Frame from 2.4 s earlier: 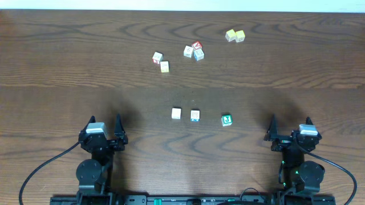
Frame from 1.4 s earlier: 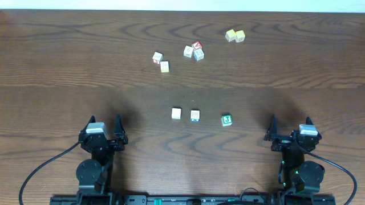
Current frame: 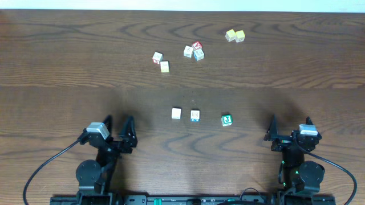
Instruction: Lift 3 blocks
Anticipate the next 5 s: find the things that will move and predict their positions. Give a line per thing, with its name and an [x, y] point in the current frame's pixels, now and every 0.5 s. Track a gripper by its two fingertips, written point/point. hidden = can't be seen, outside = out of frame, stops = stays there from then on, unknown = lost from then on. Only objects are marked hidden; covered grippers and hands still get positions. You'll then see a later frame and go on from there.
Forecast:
robot's left gripper: [110, 117]/[129, 117] [124, 112]/[139, 118] [115, 108]/[135, 105] [115, 106]/[135, 100] [109, 103]/[130, 97] [108, 103]/[130, 97] [108, 103]/[130, 96] [108, 103]/[130, 96] [108, 103]/[130, 96] [108, 100]/[130, 94] [108, 99]/[130, 93]
robot's right gripper: [274, 115]/[306, 118] [274, 115]/[306, 118] [274, 115]/[306, 118] [274, 115]/[306, 118] [255, 119]/[279, 112] [276, 117]/[307, 104] [268, 97]/[299, 96] [275, 98]/[306, 108] [279, 89]/[307, 102] [256, 98]/[276, 103] [223, 114]/[239, 113]

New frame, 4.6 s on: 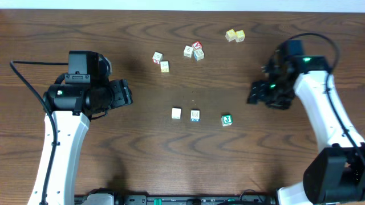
green J block: [226, 120] [226, 120] [226, 120] [228, 120] hidden hidden hidden hidden hidden hidden [234, 111]
robot's right gripper: [247, 102]/[267, 105] [220, 114]/[236, 112] [217, 119]/[235, 115] [224, 118]/[234, 117] [223, 125]/[234, 124] [224, 121]/[231, 121] [226, 116]/[233, 116] [229, 112]/[236, 112] [230, 112]/[237, 112] [229, 113]/[237, 113] [227, 106]/[244, 106]

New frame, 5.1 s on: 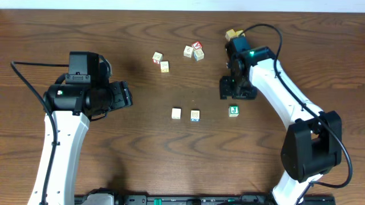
white and blue block: [195, 116] [195, 116] [204, 114] [213, 113] [221, 112] [221, 112] [221, 112] hidden hidden hidden [221, 112]
plain white block: [176, 113] [176, 113] [176, 113] [176, 113] [176, 113] [176, 113] [176, 113] [176, 113] [176, 113] [179, 114] [203, 111]
robot's left gripper: [108, 102]/[130, 95] [108, 103]/[130, 97] [108, 104]/[130, 97] [108, 104]/[130, 97] [108, 104]/[130, 97] [108, 104]/[130, 97] [108, 104]/[130, 97] [108, 104]/[130, 97] [90, 113]/[110, 101] stops
robot's right gripper: [221, 97]/[238, 97] [191, 112]/[208, 113] [192, 117]/[202, 118] [213, 110]/[220, 111] [218, 114]/[225, 114] [216, 113]/[225, 113] [214, 105]/[226, 105] [185, 97]/[199, 96] [170, 112]/[184, 113] [176, 112]/[182, 112] [201, 108]/[207, 109]

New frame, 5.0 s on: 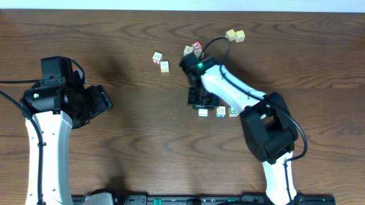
robot's left gripper: [90, 114]/[109, 102] [90, 114]/[109, 102] [92, 113]/[112, 101] [106, 111]/[124, 100] [133, 110]/[152, 103] [148, 109]/[167, 105] [162, 110]/[171, 109] [168, 111]/[169, 111] [175, 113]/[176, 112] [187, 111]/[188, 111] [193, 111]/[193, 111]
robot's right gripper: [201, 108]/[207, 109] [203, 108]/[212, 109] [202, 100]/[214, 99] [255, 74]/[269, 77] [281, 83]/[295, 87] [273, 104]/[282, 108] [257, 111]/[257, 111] [255, 111]/[255, 111] [245, 114]/[245, 114] [244, 111]/[244, 111] [243, 108]/[243, 108]

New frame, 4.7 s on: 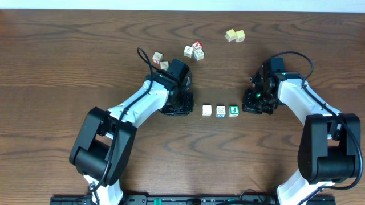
robot's left gripper: [188, 112]/[188, 112] [193, 111]/[194, 111] [197, 112]/[198, 112] [198, 110]/[199, 110] [197, 113]/[198, 113] [198, 112]/[198, 112] [201, 112]/[202, 112] [201, 113]/[202, 113] [193, 107]/[193, 107] [198, 105]/[199, 105] [202, 106]/[203, 106]
robot's right gripper: [244, 109]/[244, 109] [241, 108]/[241, 108] [237, 110]/[237, 110] [236, 111]/[236, 111] [234, 110]/[234, 110] stops

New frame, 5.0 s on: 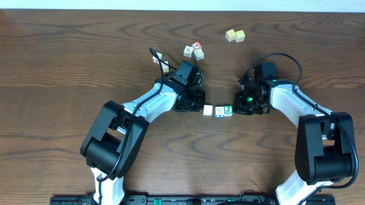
robot's left gripper: [202, 106]/[203, 106] [204, 109]/[205, 109] [205, 111]/[206, 111] [205, 112]/[206, 112] [205, 112]/[206, 112] [197, 110]/[198, 110] [190, 109]/[191, 109] stops
robot's right gripper: [233, 110]/[233, 110] [233, 110]/[233, 110] [233, 110]/[233, 110] [232, 110]/[232, 110] [232, 112]/[232, 112] [240, 105]/[240, 105] [228, 101]/[228, 101] [228, 102]/[228, 102] [227, 99]/[227, 99] [226, 96]/[226, 96] [226, 96]/[226, 96]

